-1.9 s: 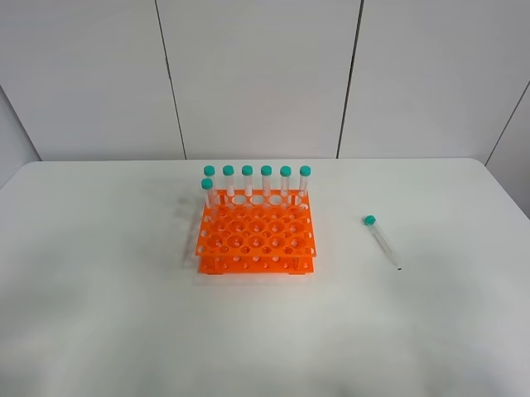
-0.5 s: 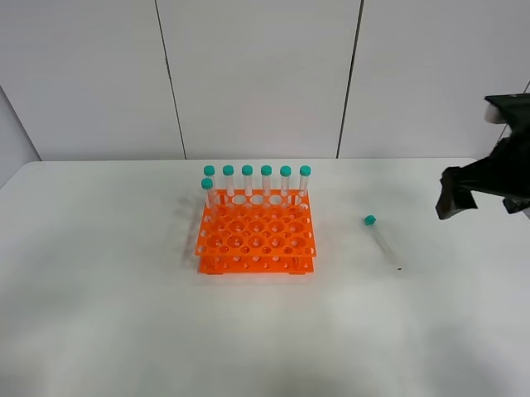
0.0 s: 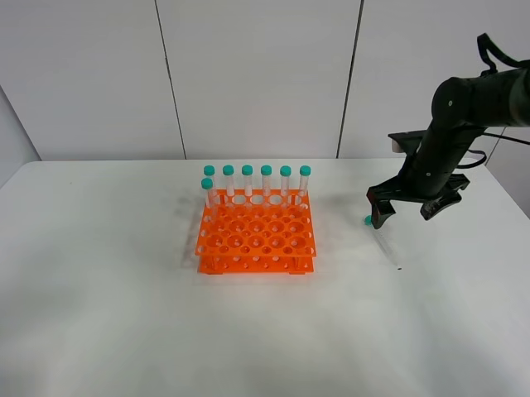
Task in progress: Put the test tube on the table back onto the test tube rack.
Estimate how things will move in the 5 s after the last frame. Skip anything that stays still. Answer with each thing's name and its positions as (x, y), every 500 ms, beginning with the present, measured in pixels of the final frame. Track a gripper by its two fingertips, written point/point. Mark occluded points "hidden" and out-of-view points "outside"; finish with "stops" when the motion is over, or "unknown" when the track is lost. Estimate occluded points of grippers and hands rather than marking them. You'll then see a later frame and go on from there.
clear test tube with teal cap: (383, 241) (383, 241) (383, 241) (395, 210) (423, 176) (381, 173) (296, 204) (262, 216) stops
left gripper: outside outside outside outside outside outside outside outside (62, 141)/(22, 160) (142, 140)/(112, 159) (217, 153)/(190, 173)
right gripper: (377, 228)/(426, 219) (365, 250)/(409, 242) (375, 250)/(398, 245) (393, 221)/(404, 218) (420, 189)/(426, 182) (376, 189)/(379, 180) (294, 221)/(299, 210) (261, 233)/(267, 222) stops

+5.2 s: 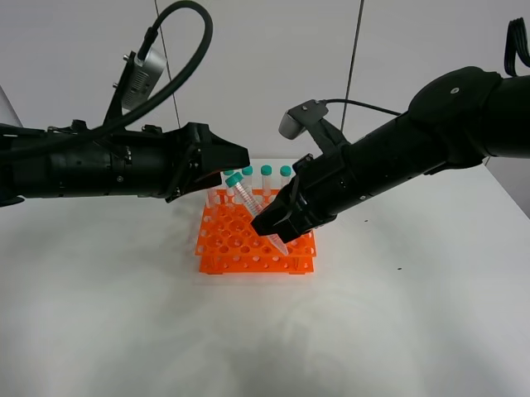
left gripper: (248, 158)/(221, 179) (251, 167)/(228, 184) (254, 174)/(234, 189) (252, 175)/(235, 189) stops
right gripper: (258, 231)/(263, 220) (257, 230)/(263, 219) (257, 229)/(263, 219) (259, 232)/(265, 221) (257, 232)/(263, 221) (257, 231)/(263, 220) (275, 220)/(292, 208) (299, 206)/(333, 191) (324, 192)/(374, 173) (402, 172)/(461, 160) (445, 196)/(509, 191)

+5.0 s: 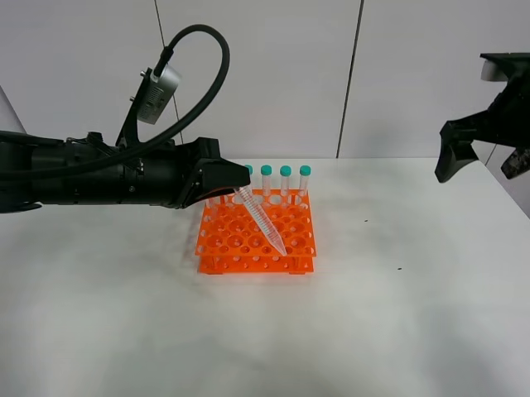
clear test tube with teal cap: (258, 215) (258, 215) (258, 215) (257, 216) (256, 206) (246, 196) (226, 183) (225, 182) (230, 185) (231, 197) (225, 196)
left gripper: (249, 177)/(238, 186) (249, 177)/(238, 186) (249, 177)/(237, 186) (248, 178)/(236, 187) (245, 165)/(233, 175) (234, 156)/(223, 165) (225, 175)/(222, 151) (234, 177)/(227, 151) (246, 174)/(233, 154) (250, 185)/(237, 161) (241, 185)/(229, 161)
right gripper: (441, 182)/(508, 178) (489, 346)/(528, 342) outside outside outside outside outside outside outside outside outside

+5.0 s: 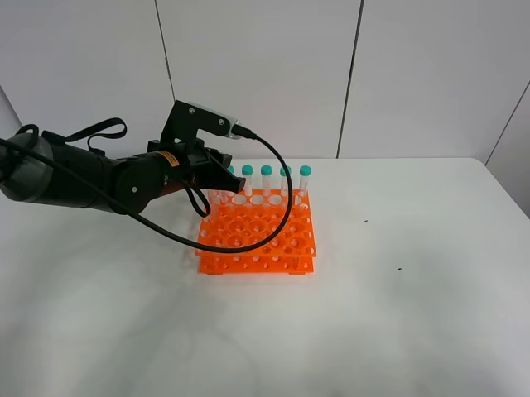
clear test tube with teal cap: (225, 196) (227, 194) (228, 196) (228, 200) (229, 204) stops
left gripper: (241, 185)/(229, 161) (244, 184)/(232, 159) (246, 186)/(235, 162) (247, 193)/(235, 169) (248, 202)/(236, 178) (249, 206)/(237, 183) (249, 205)/(237, 183) (250, 204)/(237, 183) (250, 205)/(237, 183) (249, 206)/(237, 183) (248, 199)/(237, 176)

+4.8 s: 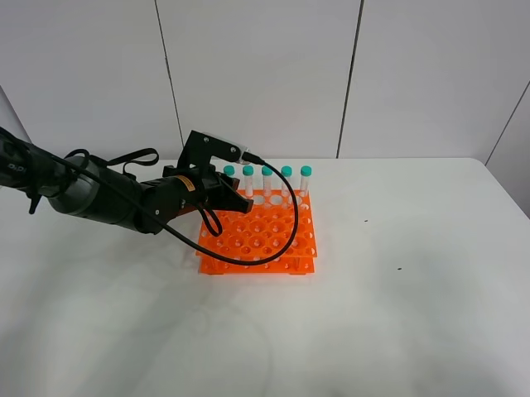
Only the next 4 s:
left gripper: (249, 207)/(238, 184) (246, 188)/(236, 166) (244, 170)/(235, 148) (224, 169)/(204, 153) (194, 182)/(158, 174) (135, 192)/(96, 190) (88, 200)/(43, 202) (27, 282)/(9, 284) outside

